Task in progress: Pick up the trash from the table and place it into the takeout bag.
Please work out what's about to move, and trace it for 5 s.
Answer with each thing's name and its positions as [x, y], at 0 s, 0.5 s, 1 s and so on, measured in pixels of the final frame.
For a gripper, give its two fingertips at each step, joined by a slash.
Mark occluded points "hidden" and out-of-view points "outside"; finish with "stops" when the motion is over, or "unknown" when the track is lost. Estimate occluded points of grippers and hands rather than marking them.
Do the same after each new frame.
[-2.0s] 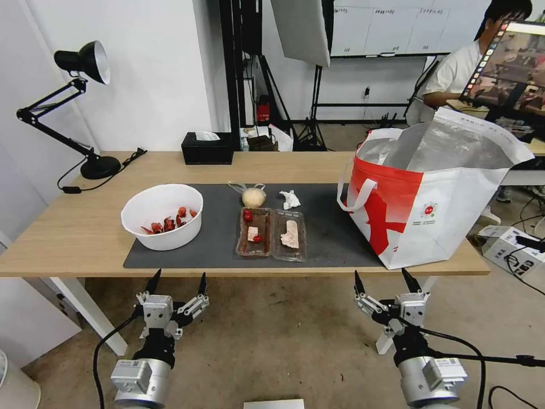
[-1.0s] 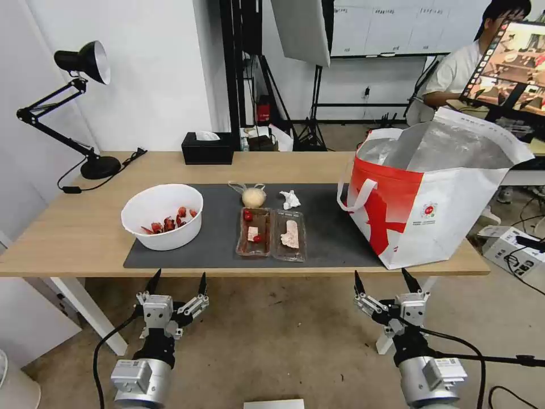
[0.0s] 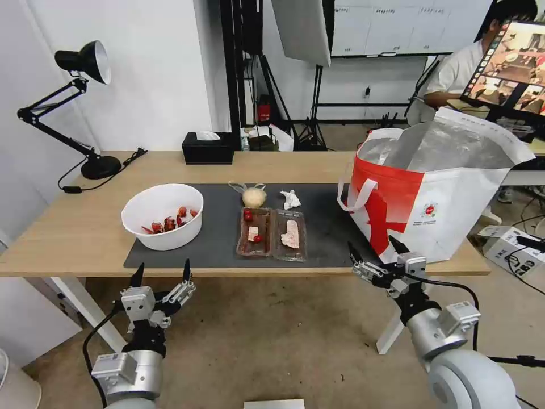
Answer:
clear plastic clamshell food container: [272, 234] [272, 234] [272, 234] [272, 234] [272, 234] [272, 234] [272, 234] [272, 234] [272, 232] [272, 229] [272, 222]
robot's left gripper: [142, 267]/[189, 261] [145, 267]/[191, 262] [143, 272]/[189, 266] [136, 278]/[182, 272] [135, 284]/[180, 277] [133, 283]/[179, 276] stops
robot's right gripper: [390, 239]/[350, 245] [380, 242]/[343, 243] [327, 255]/[309, 233] [302, 261]/[289, 232] [288, 267]/[276, 238] [287, 266]/[275, 237] [285, 262]/[273, 233] [285, 262]/[272, 234] [286, 258]/[273, 229] [286, 254]/[271, 227] [290, 241]/[270, 220]

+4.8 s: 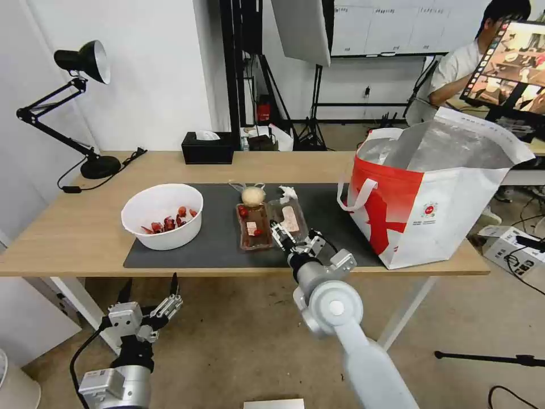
clear plastic clamshell food container: [272, 224] [271, 218] [263, 218] [256, 219] [256, 224] stops
robot's left gripper: [130, 282]/[176, 275] [130, 282]/[176, 274] [130, 282]/[175, 274] [128, 283]/[174, 275] [123, 281]/[170, 273] [120, 278]/[168, 270] [130, 273]/[173, 263] [183, 245]/[210, 231] [205, 245]/[227, 231] [218, 235]/[238, 220] [224, 233]/[243, 217]
robot's right gripper: [288, 245]/[270, 221] [291, 235]/[267, 218] [296, 220]/[268, 206] [255, 227]/[231, 208] [252, 232]/[230, 210] [269, 166]/[238, 159] [252, 171]/[228, 178] [248, 199]/[240, 203] [244, 204]/[244, 204] [247, 202]/[247, 202] [248, 203]/[248, 204]

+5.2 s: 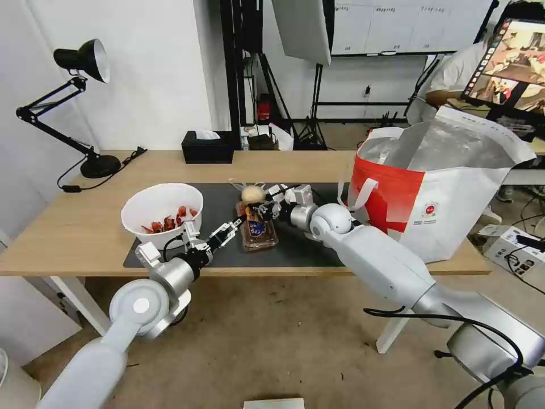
clear plastic clamshell food container: [257, 226] [258, 227] [259, 227] [259, 227] [259, 227] [259, 227] [259, 227] [257, 222] [250, 209] [256, 177] [271, 131]
robot's left gripper: [228, 232]/[246, 216] [238, 237]/[256, 220] [239, 244]/[259, 228] [234, 245]/[256, 229] [241, 247]/[262, 231] [244, 246]/[266, 230] [249, 242]/[260, 235] [254, 238]/[254, 238] [248, 226]/[248, 226] [232, 190]/[232, 190] [252, 140]/[253, 140]
robot's right gripper: [250, 206]/[250, 206] [252, 206]/[252, 206] [254, 207]/[254, 207] [253, 208]/[253, 208] [254, 209]/[254, 209] [253, 209]/[253, 209] [251, 208]/[251, 208] [252, 206]/[252, 206] [277, 174]/[276, 174] [323, 209]/[305, 218] [363, 257]/[327, 270]

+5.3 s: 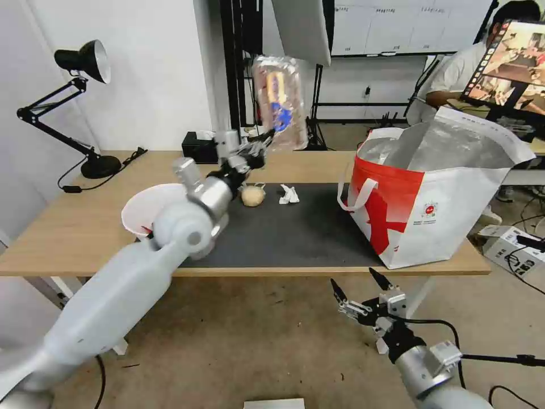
clear plastic clamshell food container: [280, 103] [348, 92] [415, 90] [426, 112] hidden hidden hidden hidden hidden hidden hidden
robot's left gripper: [277, 128]/[277, 128] [350, 103]/[351, 104] [390, 115]/[390, 115] [398, 133]/[399, 133] [389, 113]/[413, 126] [296, 128]/[334, 146] [210, 172]/[247, 190] [163, 233]/[204, 245] [159, 266]/[198, 275] stops
robot's right gripper: [372, 271]/[334, 282] [385, 280]/[345, 290] [383, 283]/[343, 293] [378, 285]/[339, 295] [378, 284]/[339, 294] [385, 277]/[344, 286] [377, 266]/[337, 274] [378, 267]/[337, 276] [377, 280]/[339, 287] [374, 281]/[336, 288] [370, 283]/[333, 291]

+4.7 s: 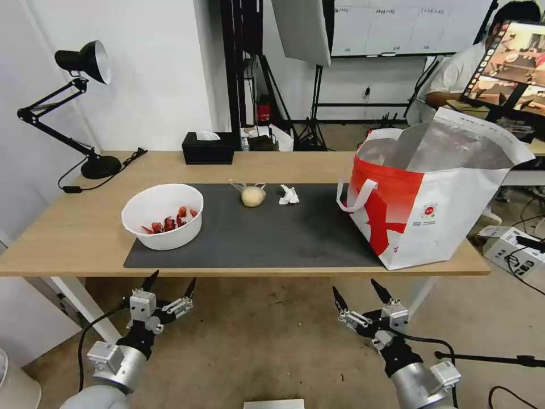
robot's right gripper: [372, 282]/[335, 289] [369, 282]/[332, 290] [328, 240]/[294, 257] [298, 198]/[265, 208] [288, 182]/[255, 187] [299, 172]/[267, 175] [306, 174]/[275, 176] [307, 182]/[277, 184] [304, 189]/[275, 191] [305, 192]/[277, 194] [301, 198]/[283, 199]

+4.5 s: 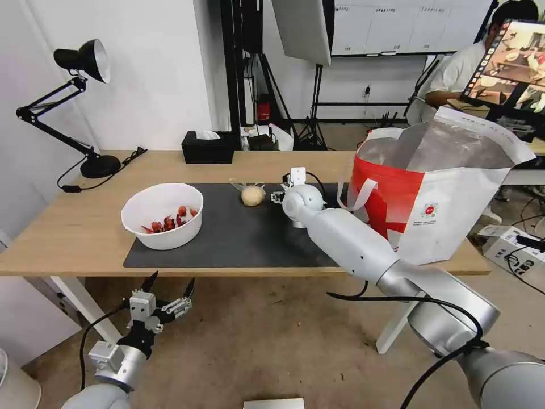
crumpled white tissue: hidden hidden hidden [295, 167] [305, 133] [355, 104] [419, 98] [436, 103] hidden hidden hidden
robot's left gripper: [156, 274]/[194, 280] [158, 274]/[196, 281] [160, 275]/[198, 282] [161, 279]/[199, 287] [158, 284]/[196, 291] [159, 284]/[197, 290] [165, 282]/[203, 288] stops
robot's right gripper: [305, 192]/[277, 194] [301, 198]/[283, 199] [295, 194]/[293, 194] [296, 174]/[296, 174] [297, 143]/[297, 144] [359, 102]/[359, 102] [415, 113]/[415, 113] [446, 115]/[422, 114] [436, 119]/[387, 116] [359, 174]/[319, 183] [359, 245]/[321, 257]

